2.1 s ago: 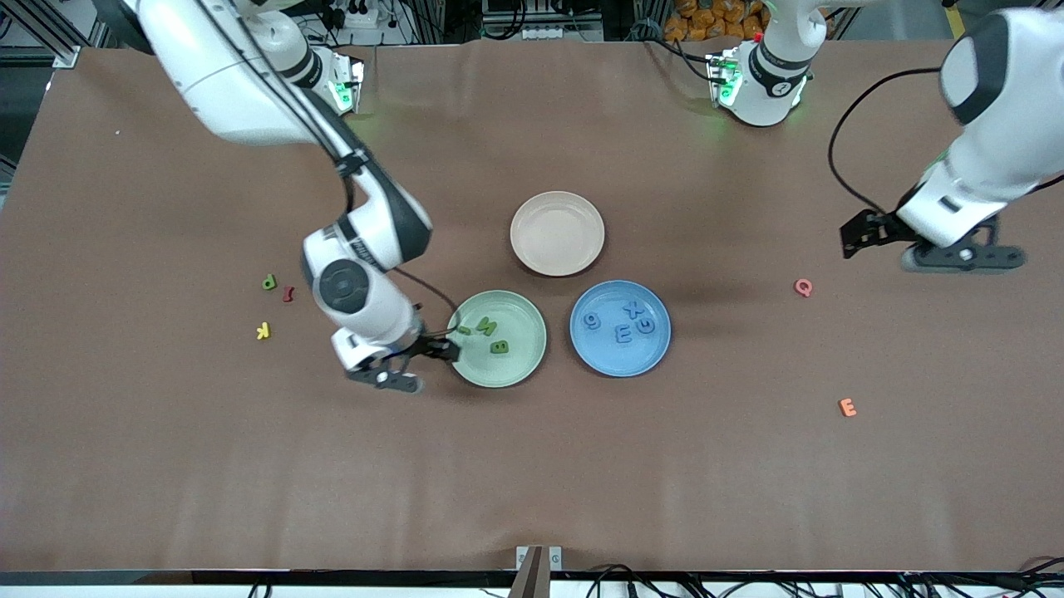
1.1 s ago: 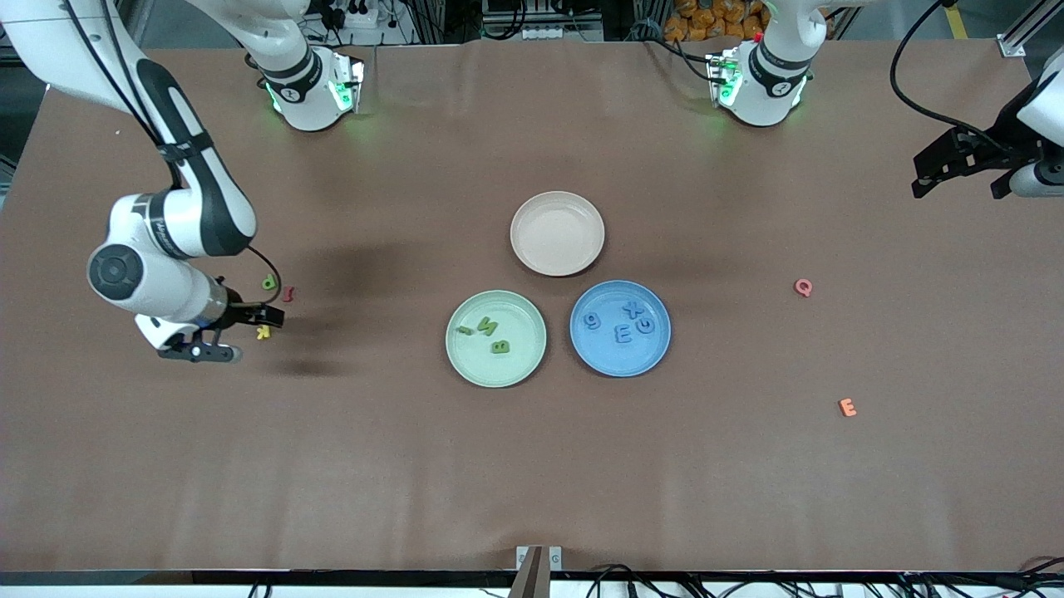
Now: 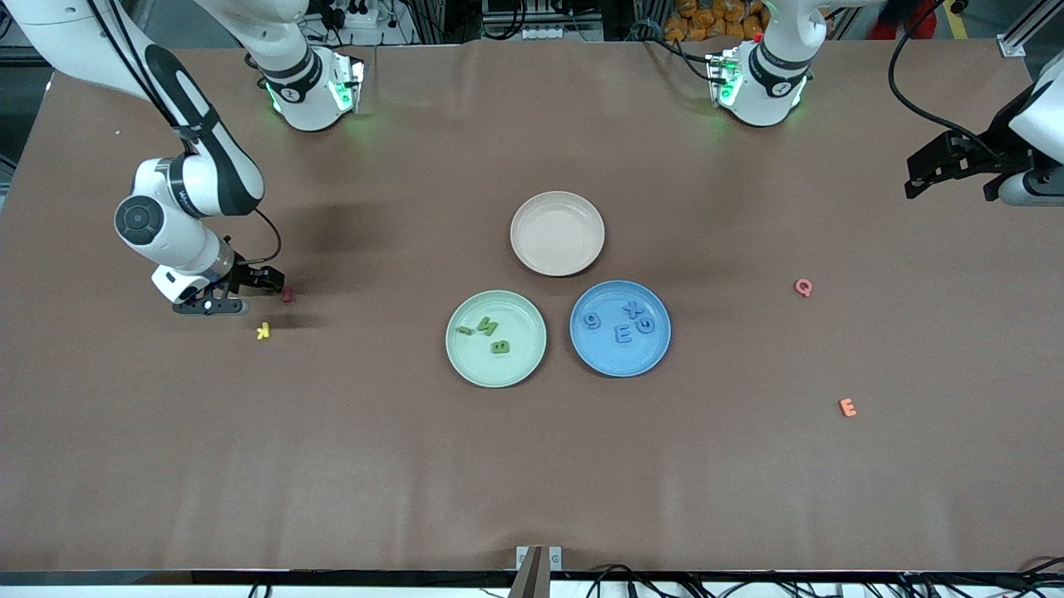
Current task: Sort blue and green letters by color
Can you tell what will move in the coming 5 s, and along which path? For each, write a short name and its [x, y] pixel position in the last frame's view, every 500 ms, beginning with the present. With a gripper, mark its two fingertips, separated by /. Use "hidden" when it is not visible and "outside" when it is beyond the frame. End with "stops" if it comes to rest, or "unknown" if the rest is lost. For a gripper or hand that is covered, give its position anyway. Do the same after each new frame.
small green letter: hidden [269, 282] [269, 282] [269, 282] [269, 282] [269, 282] [269, 282] hidden hidden hidden [477, 331]
robot's right gripper: [239, 289]/[278, 288] [246, 283]/[284, 280] [242, 283]/[278, 280] [244, 284]/[279, 281] [249, 287]/[281, 284] [254, 288]/[281, 285] [263, 289]/[275, 287] [245, 290]/[258, 288] [284, 298]/[298, 296] [395, 306]/[409, 307] [465, 327]/[478, 329]

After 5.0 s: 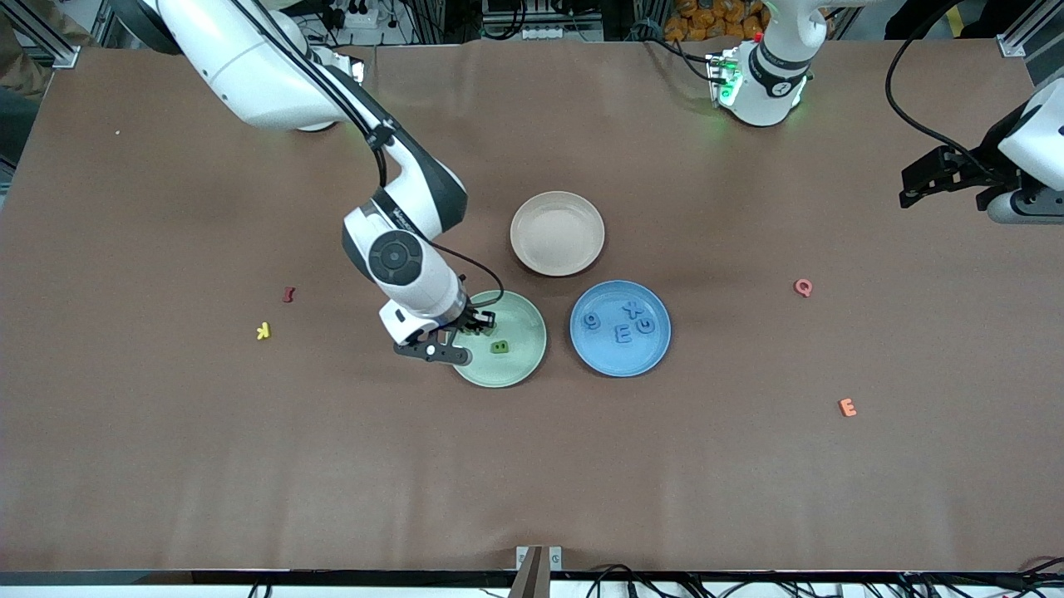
robot's right gripper: [465, 327]/[478, 329] [454, 338]/[486, 342] [357, 382]/[403, 388] [237, 403]/[285, 406] [125, 386]/[177, 388] [63, 320]/[120, 325] [4, 225]/[69, 230] [45, 183]/[111, 184] [99, 188]/[164, 190] [102, 204]/[166, 206] [104, 212]/[168, 214]

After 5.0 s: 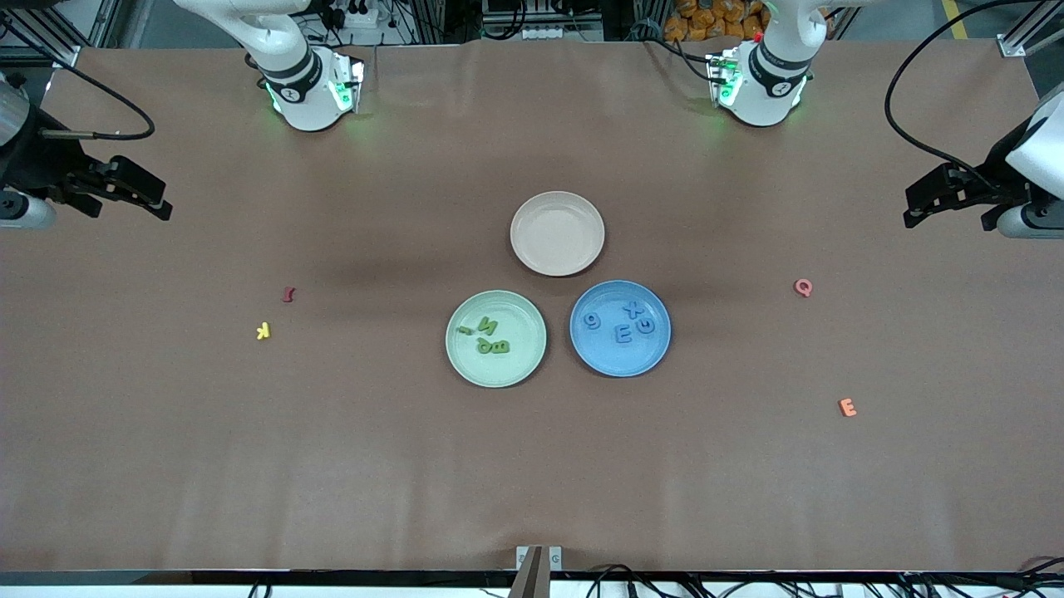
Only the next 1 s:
robot's right gripper: [104, 212]/[168, 214] [114, 223]/[177, 225] [116, 232]/[180, 233]

